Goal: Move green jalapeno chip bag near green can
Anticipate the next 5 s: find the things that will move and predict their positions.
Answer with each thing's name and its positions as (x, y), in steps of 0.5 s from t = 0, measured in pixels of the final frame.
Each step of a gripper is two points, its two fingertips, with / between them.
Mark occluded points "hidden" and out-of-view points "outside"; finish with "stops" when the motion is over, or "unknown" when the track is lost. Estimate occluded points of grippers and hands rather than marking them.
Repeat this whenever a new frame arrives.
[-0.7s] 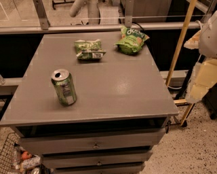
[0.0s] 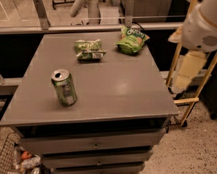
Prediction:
green jalapeno chip bag: (89, 50) (89, 50) (89, 50) (89, 50) (89, 50) (89, 50) (89, 50) (89, 50) (88, 51) (85, 52) (82, 51)
robot gripper: (176, 91)/(169, 40) (154, 83)/(146, 37) (133, 75)/(123, 33) (121, 70)/(114, 31) (111, 67)/(105, 32) (104, 67)/(98, 35) (99, 68)/(93, 41) (93, 58)/(90, 49) (88, 53)/(87, 50) (85, 51)/(84, 49) (82, 48)/(81, 45)

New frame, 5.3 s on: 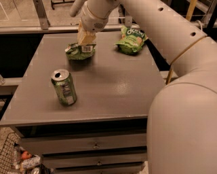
green jalapeno chip bag: (81, 51) (85, 52) (89, 55) (90, 61) (92, 66) (90, 67) (89, 69) (88, 72) (89, 77) (89, 79) (91, 85)
robot gripper: (81, 45)/(79, 42) (84, 45)/(83, 42) (88, 48)/(87, 45) (90, 55)/(89, 52) (93, 60)/(91, 57) (90, 60)/(88, 58) (88, 62)/(87, 59) (88, 66)/(86, 63) (89, 71)/(87, 67) (89, 73)/(86, 66) (90, 79)/(84, 61)

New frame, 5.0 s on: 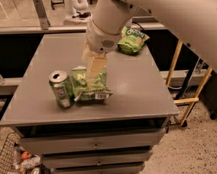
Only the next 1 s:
robot gripper: (90, 79)/(84, 61) (96, 87)/(83, 48) (101, 89)/(86, 44)

